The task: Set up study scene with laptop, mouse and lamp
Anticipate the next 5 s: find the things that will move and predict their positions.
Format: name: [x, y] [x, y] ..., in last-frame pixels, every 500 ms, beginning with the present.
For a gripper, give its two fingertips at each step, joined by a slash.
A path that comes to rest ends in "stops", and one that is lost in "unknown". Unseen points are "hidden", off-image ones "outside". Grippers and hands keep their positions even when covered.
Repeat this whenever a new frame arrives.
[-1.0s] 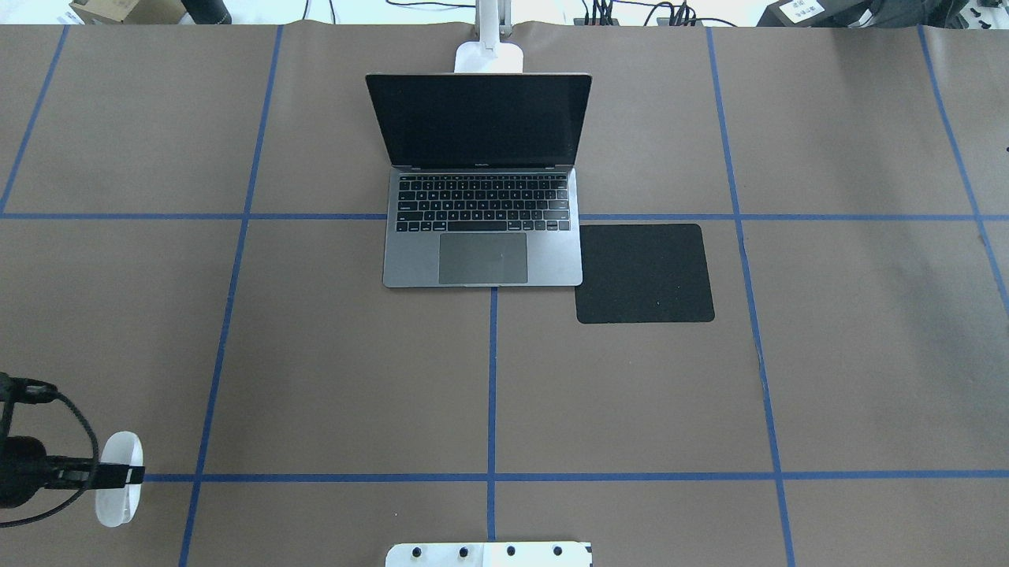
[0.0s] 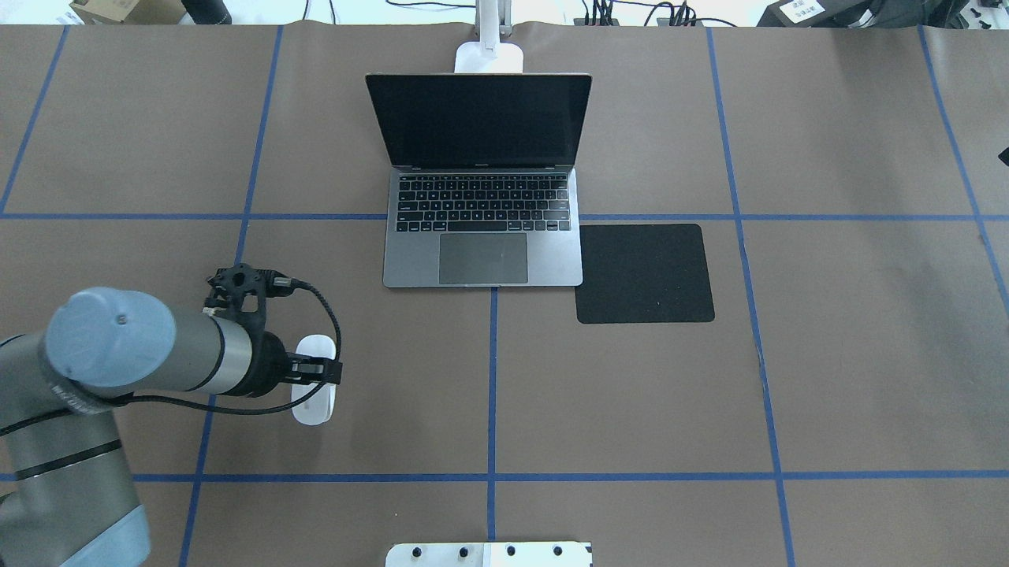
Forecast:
white computer mouse: [314, 380] [416, 339] [512, 302] [584, 269] [612, 241] [624, 234] [638, 238] [650, 255] [648, 262] stops
robot's left gripper: [296, 373]/[334, 376] [393, 331]/[433, 333] [492, 296]/[532, 297] [564, 263]/[604, 264] [591, 232]/[629, 235] [603, 222]/[640, 225] [616, 232]/[653, 233] [627, 257]/[665, 253] [624, 260]/[661, 256] [615, 259]/[661, 257] [620, 241]/[679, 238]

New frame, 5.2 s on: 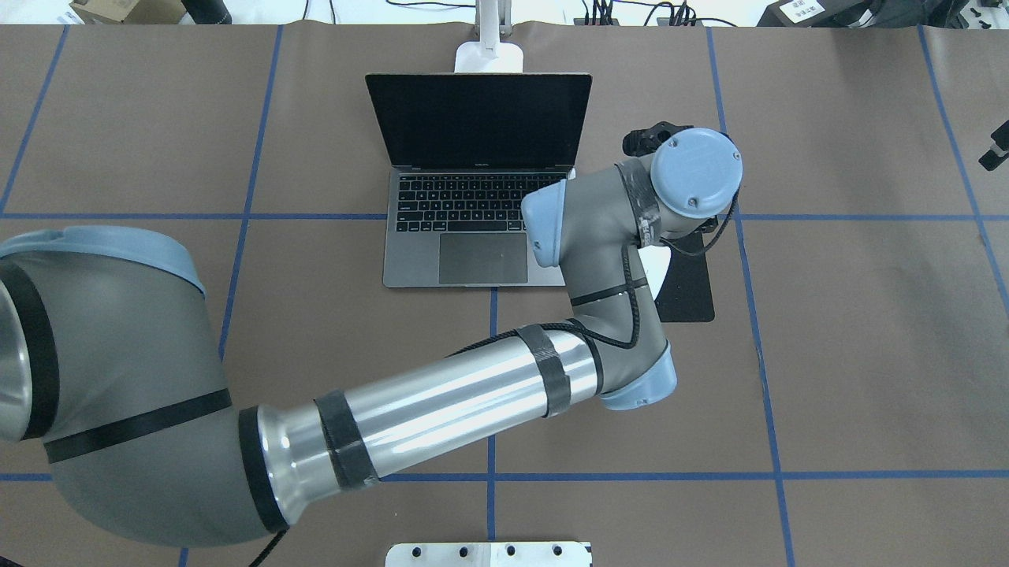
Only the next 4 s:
robot's left gripper: [603, 229]/[664, 224] [450, 208]/[513, 207] [217, 185]/[276, 196] [7, 159]/[66, 179] outside outside outside outside outside

